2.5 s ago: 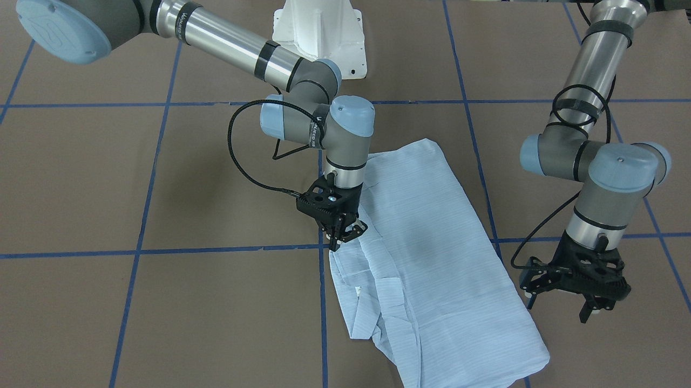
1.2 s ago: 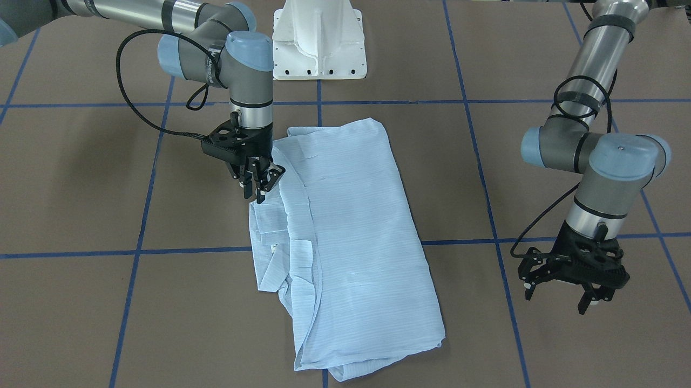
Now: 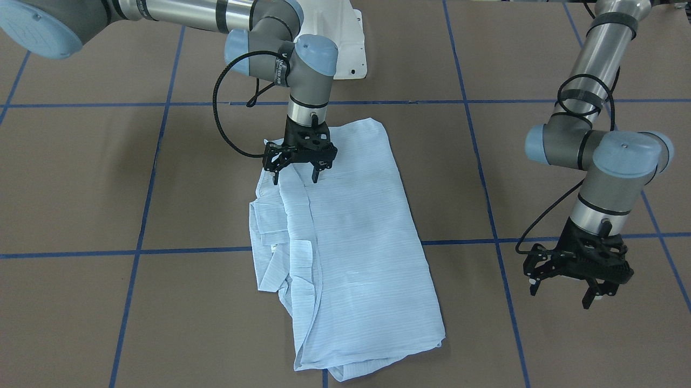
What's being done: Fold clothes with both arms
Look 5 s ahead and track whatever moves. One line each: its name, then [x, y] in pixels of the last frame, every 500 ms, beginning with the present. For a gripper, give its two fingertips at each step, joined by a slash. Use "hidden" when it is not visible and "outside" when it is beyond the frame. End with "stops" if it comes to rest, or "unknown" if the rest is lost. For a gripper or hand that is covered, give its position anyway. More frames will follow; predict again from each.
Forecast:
robot's left gripper: [583, 306]/[534, 293] [584, 305]/[535, 292] [583, 305]/[534, 292] [580, 305]/[532, 292] [559, 289]/[514, 275] [465, 201]/[429, 189] [404, 143]/[370, 138] [398, 140]/[366, 137] [392, 139]/[368, 137] [387, 136]/[369, 134] [379, 137]/[379, 137]
robot's right gripper: [313, 182]/[277, 183] [303, 183]/[268, 184] [291, 189]/[255, 191] [231, 193]/[192, 195] [234, 175]/[192, 177] [262, 159]/[222, 162] [263, 155]/[224, 158] [264, 155]/[225, 157] [264, 154]/[226, 157] [264, 154]/[226, 156] [277, 145]/[245, 143]

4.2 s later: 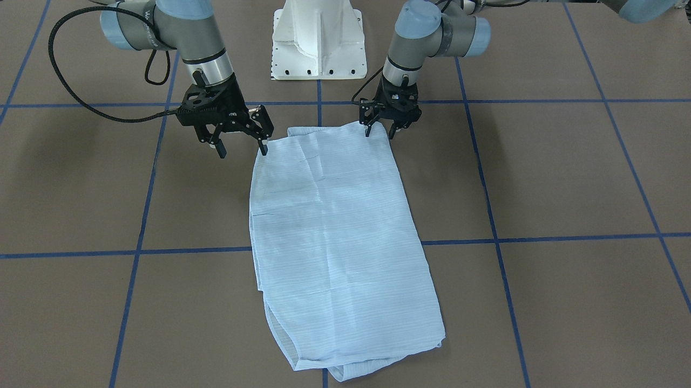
light blue shirt: [344, 250] [344, 250] [344, 250] [344, 250] [344, 250] [344, 250] [344, 250] [344, 250] [342, 246] [338, 215] [337, 173]
robot's left gripper: [390, 138]/[367, 135] [384, 137]/[372, 135] [379, 137]/[379, 137] [378, 136]/[378, 136] [377, 134]/[377, 134] [377, 134]/[377, 134] [377, 134]/[377, 134] [376, 133]/[376, 133] [374, 129]/[373, 129] [365, 95]/[365, 95] [370, 46]/[370, 46]
robot's right gripper: [264, 154]/[226, 157] [266, 153]/[229, 154] [283, 140]/[254, 136] [297, 131]/[276, 122] [305, 138]/[284, 127] [306, 140]/[286, 130] [304, 139]/[298, 135] [303, 141]/[301, 140] [300, 139]/[300, 139] [289, 100]/[289, 100] [285, 73]/[285, 73]

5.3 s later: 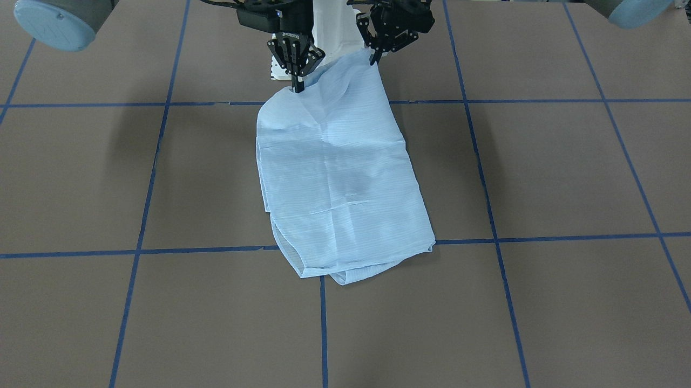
light blue shirt: [340, 174] [345, 199] [351, 218] [357, 226] [361, 231] stops
robot's left gripper: [374, 65]/[373, 65] [406, 144]/[405, 144] [423, 226]/[423, 226] [437, 261]/[435, 261] [453, 263]/[419, 260] [458, 254]/[417, 249] [454, 270]/[414, 266] [493, 301]/[449, 298] [530, 303]/[481, 294] [611, 230]/[554, 213] outside/[637, 162]
robot's right gripper: [298, 91]/[298, 91] [316, 159]/[316, 159] [332, 222]/[332, 222] [338, 256]/[338, 256] [353, 270]/[324, 260] [325, 273]/[283, 261] [315, 275]/[273, 263] [313, 276]/[271, 265] [275, 280]/[231, 270] [98, 249]/[40, 251] outside

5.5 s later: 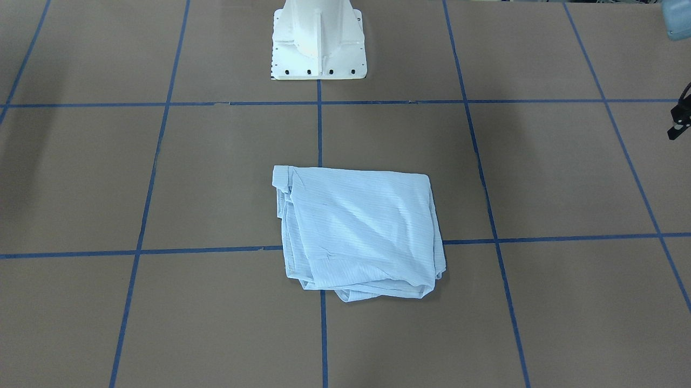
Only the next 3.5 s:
robot's left gripper: outside/[672, 137] outside/[677, 112] outside/[690, 103] outside stops

